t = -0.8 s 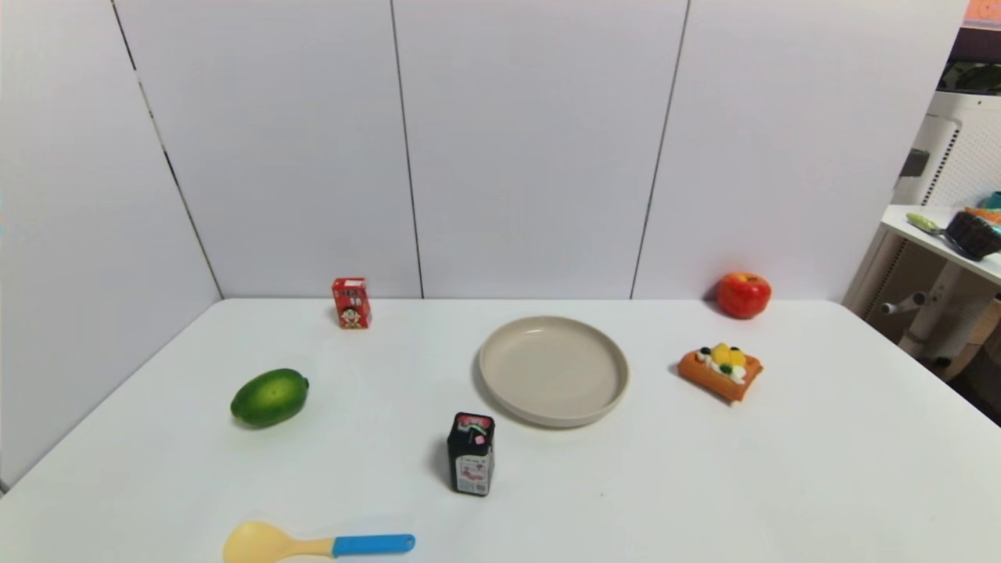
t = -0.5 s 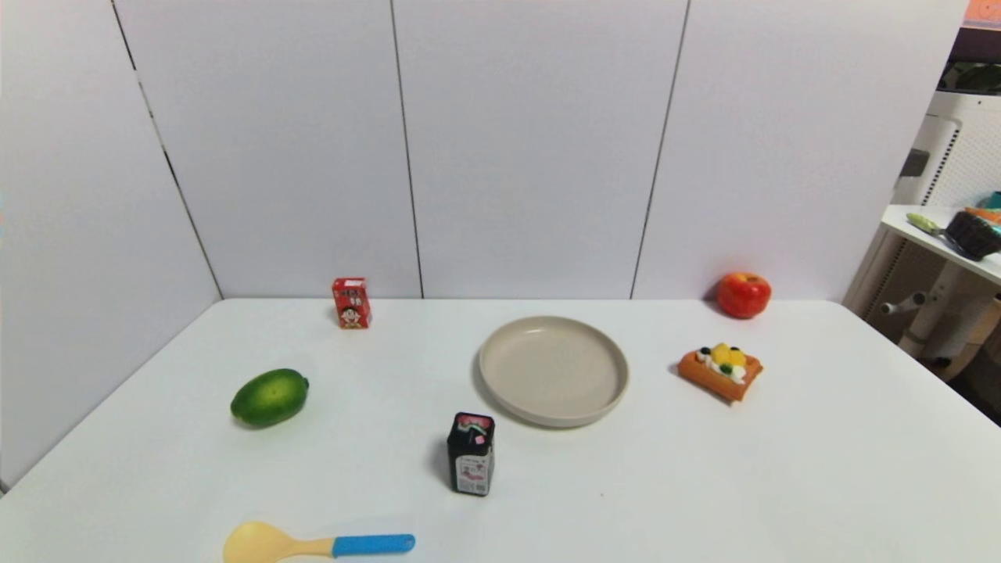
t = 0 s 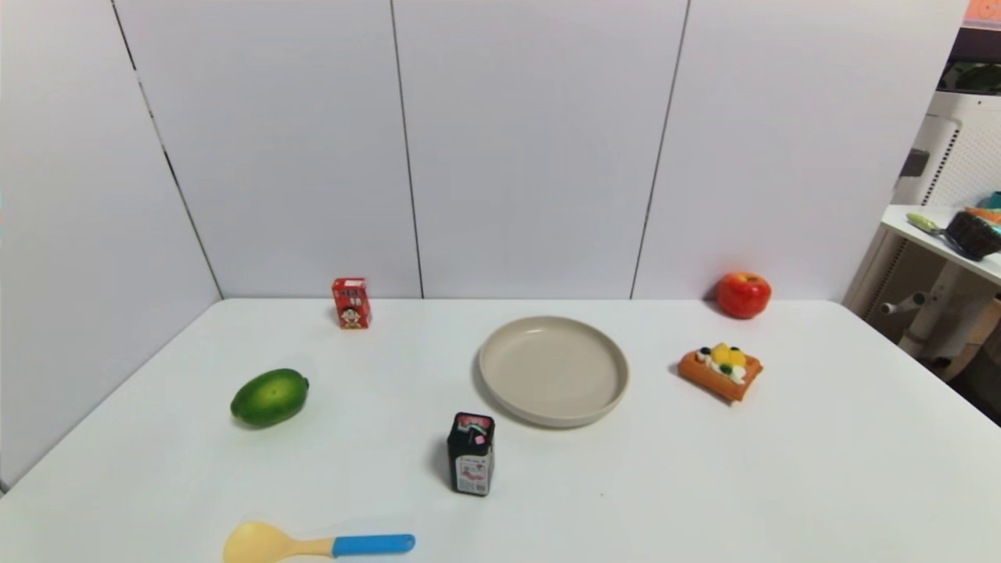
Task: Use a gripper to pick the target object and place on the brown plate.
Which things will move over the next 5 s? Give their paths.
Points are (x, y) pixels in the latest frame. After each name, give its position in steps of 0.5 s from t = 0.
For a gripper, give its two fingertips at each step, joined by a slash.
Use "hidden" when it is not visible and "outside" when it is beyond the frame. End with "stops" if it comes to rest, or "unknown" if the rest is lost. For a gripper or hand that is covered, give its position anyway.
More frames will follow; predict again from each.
small black carton with pink label: (471, 454) (471, 454) (471, 454) (471, 454) (471, 454) (471, 454) (471, 454) (471, 454) (473, 441) (504, 378) (546, 317)
black two-finger gripper: outside outside (89, 358)/(185, 424) (388, 323)/(414, 425) (460, 386)/(457, 489) (472, 395)/(470, 490) (485, 403)/(484, 491) (489, 414)/(490, 485) (487, 414)/(493, 466) (516, 358)/(526, 400) (556, 299)/(569, 336)

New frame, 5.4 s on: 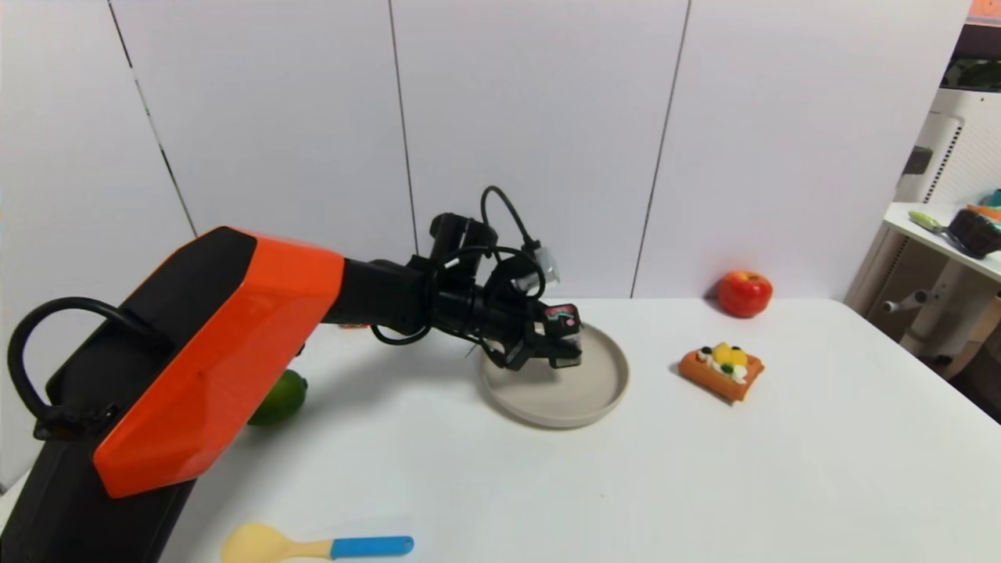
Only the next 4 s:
small black carton with pink label: (561, 336) (564, 360) stops
black two-finger gripper: (569, 319)/(582, 353) (576, 333)/(582, 376) (474, 347)/(495, 403) (345, 360)/(387, 433) (267, 368)/(322, 450) outside outside outside outside

